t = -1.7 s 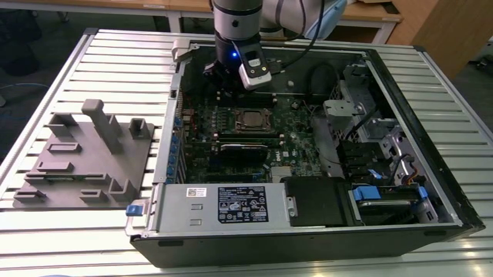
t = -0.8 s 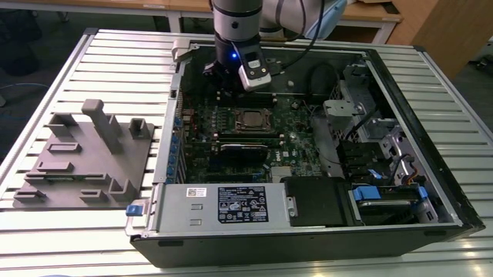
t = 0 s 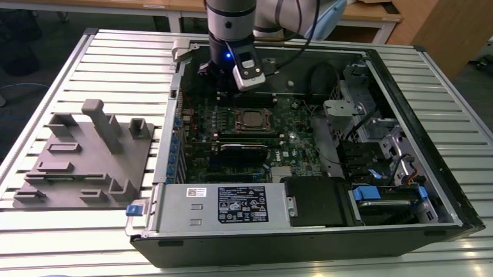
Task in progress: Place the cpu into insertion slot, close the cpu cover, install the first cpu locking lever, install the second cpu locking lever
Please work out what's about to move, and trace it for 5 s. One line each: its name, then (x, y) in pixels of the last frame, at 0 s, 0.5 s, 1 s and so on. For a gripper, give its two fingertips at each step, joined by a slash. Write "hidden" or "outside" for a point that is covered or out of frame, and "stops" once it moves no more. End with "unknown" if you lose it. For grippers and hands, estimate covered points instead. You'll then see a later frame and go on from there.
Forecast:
gripper: (231, 104)/(231, 104) (229, 104)/(229, 104) (229, 103)/(229, 103) (229, 102)/(228, 102) (227, 101)/(227, 101) (226, 97)/(226, 97) (226, 95)/(226, 95) (226, 92)/(226, 92) (226, 91)/(226, 91) (226, 91)/(226, 91) (232, 91)/(231, 91)

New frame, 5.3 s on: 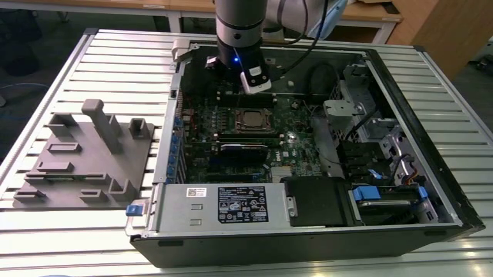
metal cpu locking lever: (239, 98) (249, 102) stops
gripper: (236, 91)/(236, 91) (243, 92)/(243, 92) (244, 92)/(244, 92) (245, 92)/(245, 92) (245, 92)/(245, 92) (245, 93)/(245, 93) stops

